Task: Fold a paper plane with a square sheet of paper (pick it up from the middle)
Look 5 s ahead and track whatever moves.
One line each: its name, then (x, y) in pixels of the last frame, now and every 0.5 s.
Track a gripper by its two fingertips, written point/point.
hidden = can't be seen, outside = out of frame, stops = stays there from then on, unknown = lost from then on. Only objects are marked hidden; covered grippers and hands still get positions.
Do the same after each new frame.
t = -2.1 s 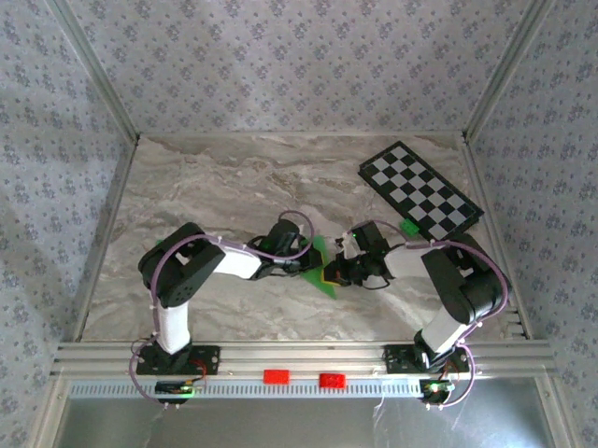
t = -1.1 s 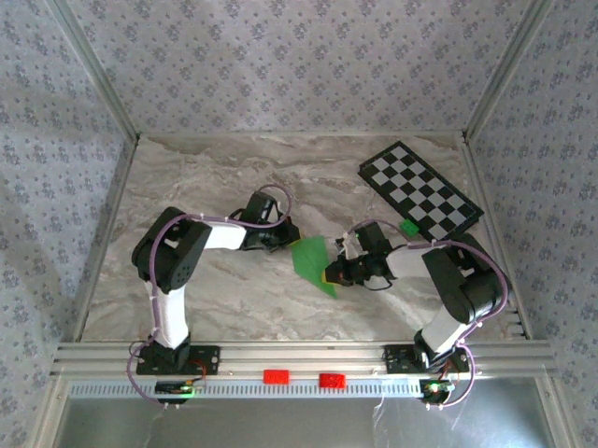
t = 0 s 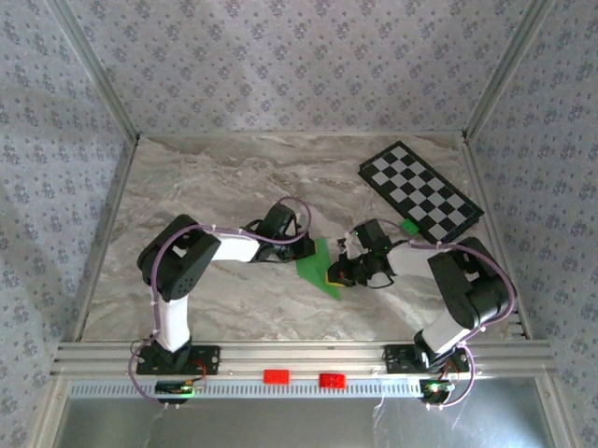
robot's right gripper: (326, 282)/(326, 282) (314, 270)/(314, 270) (324, 284)/(324, 284) (331, 292)/(331, 292) (323, 293)/(323, 293) (334, 302)/(342, 306) (335, 300)/(344, 307) (335, 300)/(343, 306) (331, 294)/(338, 300) (334, 286)/(338, 290) (338, 289)/(338, 289)

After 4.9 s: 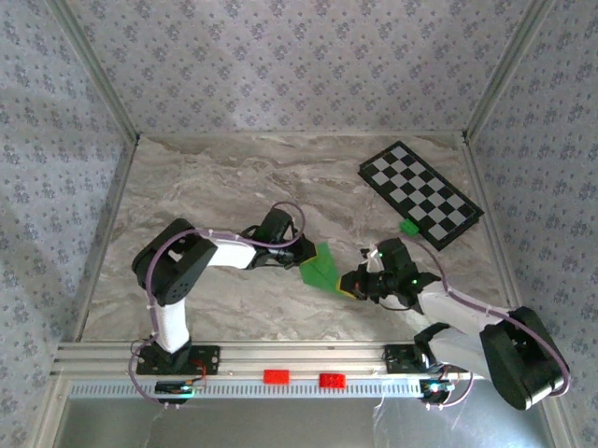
green folded paper: (320, 269) (333, 261) (344, 231) (349, 221) (312, 249) (308, 254) (311, 255) (316, 255) stops
robot's left gripper: (314, 255)/(316, 254) (296, 233)/(301, 231) (253, 233)/(259, 229) (228, 224)/(235, 218) (210, 223)/(217, 214) (240, 230)/(247, 223) (253, 229)/(259, 223) (266, 229)/(272, 224) (288, 232)/(292, 230) (311, 228)/(312, 227) (311, 238)/(311, 238)
robot's right gripper: (337, 287)/(337, 287) (345, 283)/(345, 283) (356, 261)/(356, 261) (363, 245)/(363, 245) (316, 285)/(322, 278) (311, 256)/(313, 257) (310, 268)/(311, 269) (317, 263)/(317, 263) (344, 246)/(344, 246) (340, 251)/(343, 254) (335, 249)/(342, 254)

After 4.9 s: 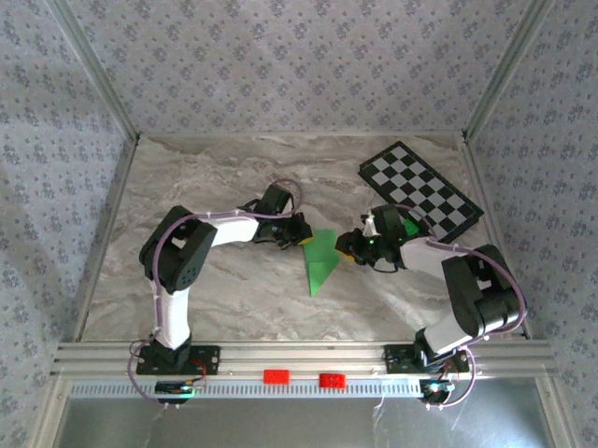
robot's left gripper: (311, 237)/(311, 237) (309, 244)/(309, 244) (310, 245)/(310, 245) (312, 247)/(312, 247) (312, 247)/(312, 247) (312, 246)/(313, 245) (321, 241)/(321, 241) (321, 252)/(321, 252) stops

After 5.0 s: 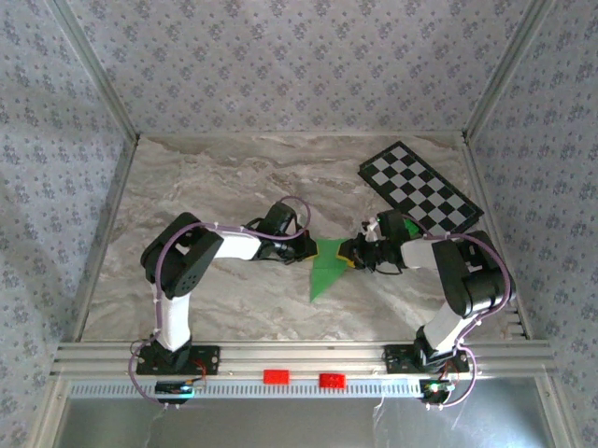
green folded paper: (327, 262) (327, 262) (328, 259) (330, 256) (331, 254) (332, 253) (332, 253) (333, 253) (334, 253) (337, 253) (341, 252)
robot's left gripper: (317, 253)/(317, 253) (315, 252)/(316, 252) (321, 270)/(330, 274) (315, 273)/(326, 281) (311, 273)/(318, 280) (311, 274)/(317, 279) (313, 275)/(315, 277) (314, 276)/(314, 276) (319, 275)/(319, 275) (327, 278)/(327, 278) (334, 276)/(334, 276)
robot's right gripper: (336, 255)/(339, 258) (337, 255)/(337, 255) (339, 250)/(339, 250) (337, 250)/(337, 250) (336, 248)/(336, 248) (336, 248)/(336, 248) (336, 248)/(336, 248) (344, 242)/(349, 248) (362, 245)/(368, 251) (357, 244)/(362, 249) (349, 248)/(350, 249)

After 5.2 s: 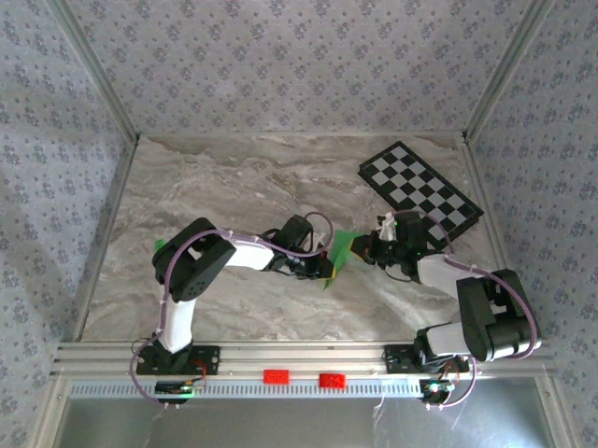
robot's left gripper: (335, 276)/(335, 276) (340, 271)/(340, 271) (338, 271)/(338, 271) (337, 270)/(337, 270) (337, 270)/(337, 270) (336, 270)/(336, 270) (332, 270)/(334, 269) (331, 272)/(334, 271) (335, 257)/(335, 257) (345, 261)/(345, 261) (344, 264)/(344, 264)

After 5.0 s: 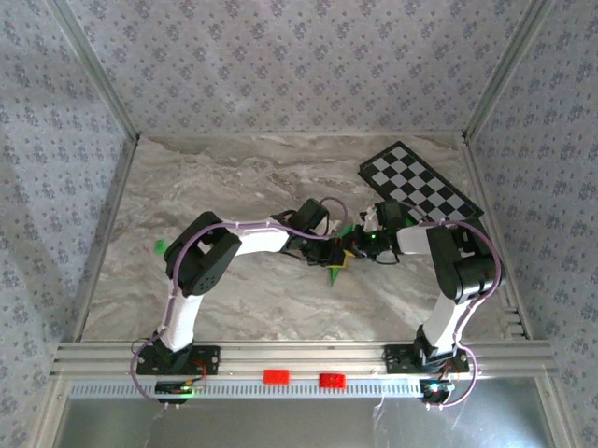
green folded paper: (339, 248) (338, 248) (337, 249) (337, 249) (337, 249) (336, 249) (336, 249) (335, 250) (329, 256) (328, 257) (326, 260)
robot's left gripper: (344, 265)/(344, 265) (341, 268)/(341, 268) (336, 272)/(336, 272) (336, 271)/(336, 271) (343, 269)/(343, 269) (334, 277)/(334, 277) (326, 289)/(326, 289) (320, 277)/(320, 277) (333, 260)/(333, 260) (328, 268)/(328, 268) (325, 273)/(325, 273)

